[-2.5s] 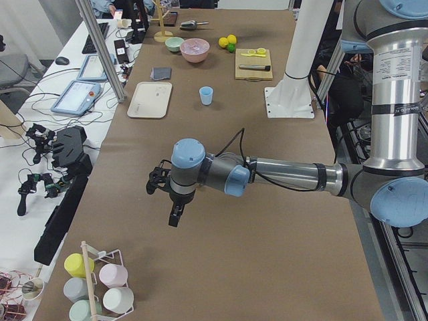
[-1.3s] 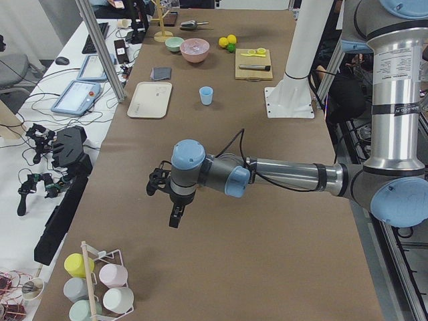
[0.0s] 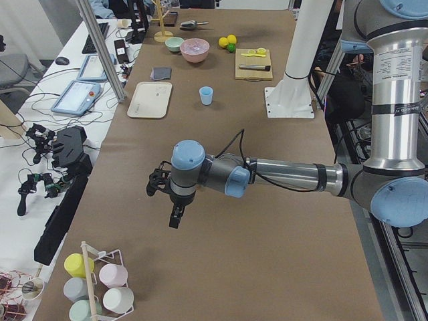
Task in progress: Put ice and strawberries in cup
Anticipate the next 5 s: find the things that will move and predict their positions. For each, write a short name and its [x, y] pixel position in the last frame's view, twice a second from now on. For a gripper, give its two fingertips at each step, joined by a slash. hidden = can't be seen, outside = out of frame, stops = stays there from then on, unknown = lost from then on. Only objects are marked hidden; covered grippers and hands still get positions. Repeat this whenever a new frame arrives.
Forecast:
right gripper: outside outside outside outside outside outside [198, 16]/[198, 15] [198, 26]/[198, 25] [198, 37]/[198, 36] [198, 46]/[198, 45] [196, 50]/[196, 49]

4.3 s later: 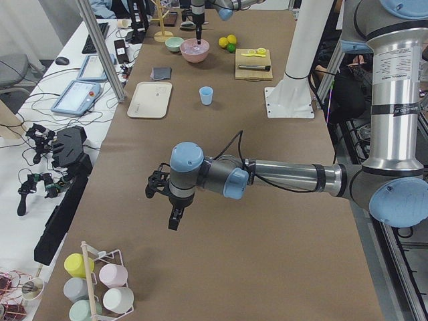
right gripper: [199, 45]/[199, 43] [197, 49]/[197, 47] [195, 53]/[195, 51] [196, 53]/[196, 51] [197, 53]/[197, 51] [198, 54]/[198, 51] [199, 54]/[199, 51] [199, 53]/[199, 51] [199, 53]/[199, 51] [197, 50]/[197, 49] [195, 48]/[195, 46]

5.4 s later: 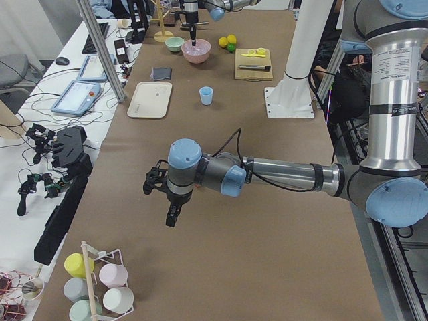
clear ice cube: [193, 45] [201, 62] [208, 78] [208, 84] [206, 86] [204, 88] hidden hidden hidden hidden hidden
right gripper: [193, 45]/[193, 44] [201, 62]/[201, 61] [208, 79]/[208, 78] [208, 85]/[208, 83] [206, 87]/[206, 85] [203, 84]/[203, 82] [199, 64]/[199, 62] [196, 48]/[196, 46] [196, 45]/[196, 43] [195, 47]/[195, 45] [194, 50]/[194, 48]

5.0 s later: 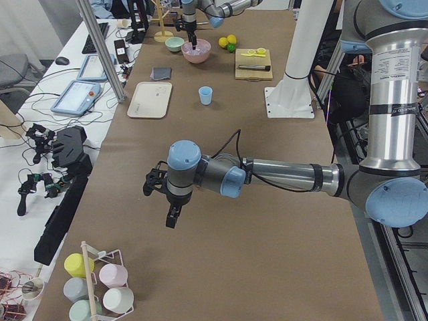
clear ice cube: [195, 53] [195, 53] [195, 53] [195, 53] [195, 53] [195, 52] [194, 49] [193, 47] [199, 63] [205, 79] hidden
right gripper: [194, 50]/[194, 48] [194, 54]/[194, 52] [195, 54]/[195, 52] [195, 54]/[195, 53] [196, 54]/[196, 53] [195, 53]/[195, 51] [194, 50]/[194, 49] [193, 48]/[193, 46] [199, 64]/[199, 62] [205, 80]/[205, 78] [205, 84]/[205, 82]

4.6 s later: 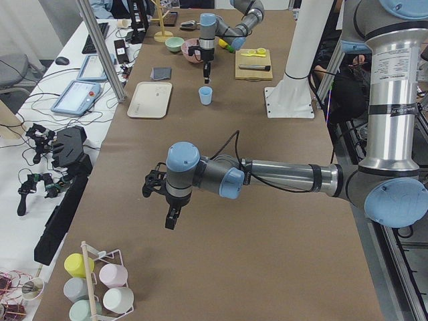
left gripper: [169, 229]/[171, 227] [169, 229]/[170, 227] [169, 229]/[170, 227] [167, 227]/[168, 225] [164, 223]/[166, 221] [161, 219]/[163, 217] [158, 215]/[160, 213] [154, 212]/[156, 210] [153, 210]/[154, 208] stops
right gripper: [207, 83]/[207, 82] [205, 84]/[205, 82] [203, 85]/[203, 83] [202, 78]/[202, 76] [201, 64]/[201, 62] [200, 49]/[200, 47] [200, 43]/[200, 41] [202, 49]/[201, 47] [200, 52]/[200, 50] [198, 53]/[198, 51] [195, 54]/[195, 52]

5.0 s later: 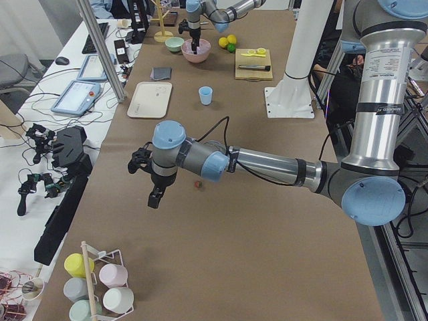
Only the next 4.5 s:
clear ice cube: [198, 53] [198, 53] [198, 53] [198, 53] [197, 51] [193, 46] [194, 50] [200, 66] [204, 79] [205, 86]
left gripper: [152, 207]/[154, 205] [150, 207]/[152, 205] [149, 205]/[150, 203] [147, 203]/[148, 201] [146, 202]/[147, 200] [146, 202]/[147, 199] [146, 202]/[148, 200] [148, 204]/[149, 202] stops
right gripper: [195, 54]/[195, 52] [196, 54]/[196, 52] [197, 54]/[197, 52] [198, 54]/[198, 52] [197, 52]/[197, 50] [193, 47]/[193, 46] [194, 51]/[194, 49] [200, 66]/[200, 65] [204, 79]/[204, 78] [205, 87]/[205, 85]

